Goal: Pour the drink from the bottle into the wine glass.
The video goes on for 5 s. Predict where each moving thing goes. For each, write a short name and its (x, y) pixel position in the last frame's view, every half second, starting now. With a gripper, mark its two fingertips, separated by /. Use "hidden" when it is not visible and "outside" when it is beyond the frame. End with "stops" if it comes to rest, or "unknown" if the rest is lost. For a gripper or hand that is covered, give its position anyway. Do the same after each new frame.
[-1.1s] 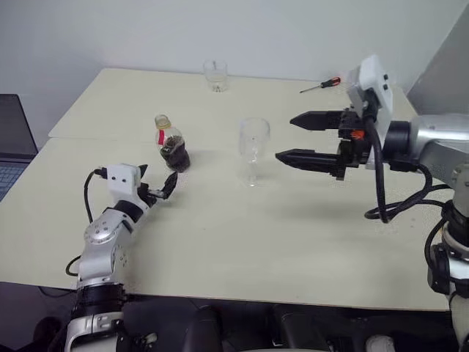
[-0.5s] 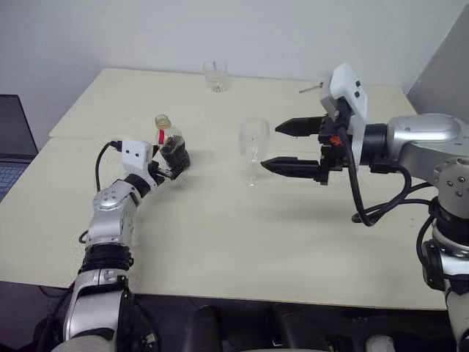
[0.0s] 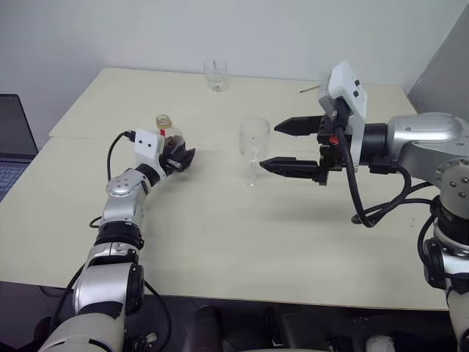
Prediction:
plastic bottle of dark drink: (173, 145) (194, 128) (219, 106) (227, 98) (224, 97) (221, 95) (222, 96) (222, 96) (219, 97) (218, 96) (217, 94)
left gripper: (166, 139)/(195, 149) (186, 119)/(208, 133) (210, 92)/(226, 112) (218, 83)/(229, 105) (218, 82)/(225, 103) (218, 81)/(221, 102) (220, 83)/(221, 103) (221, 82)/(220, 101) (219, 83)/(218, 103) (217, 82)/(216, 102) (216, 81)/(215, 100)
right gripper: (273, 129)/(259, 164) (293, 132)/(273, 166) (315, 135)/(288, 168) (312, 145)/(285, 178) (307, 148)/(281, 181) (302, 151)/(278, 183) (302, 153)/(277, 185) (301, 154)/(277, 187) (301, 155)/(277, 188) (301, 156)/(277, 189) (299, 158)/(276, 191)

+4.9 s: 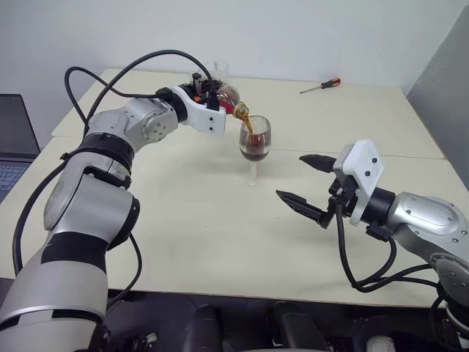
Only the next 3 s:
plastic bottle of dark drink: (217, 94) (217, 93) (182, 107) (159, 132) (158, 145) stops
left gripper: (216, 81)/(215, 100) (216, 80)/(215, 100) (176, 101)/(193, 113) (149, 131)/(175, 137) (147, 142)/(176, 148) (125, 136)/(156, 145) (129, 84)/(158, 111)
right gripper: (299, 158)/(276, 191) (299, 158)/(276, 191) (303, 131)/(276, 164) (293, 119)/(268, 154) (280, 121)/(259, 159) (275, 129)/(258, 166) (301, 128)/(286, 163)

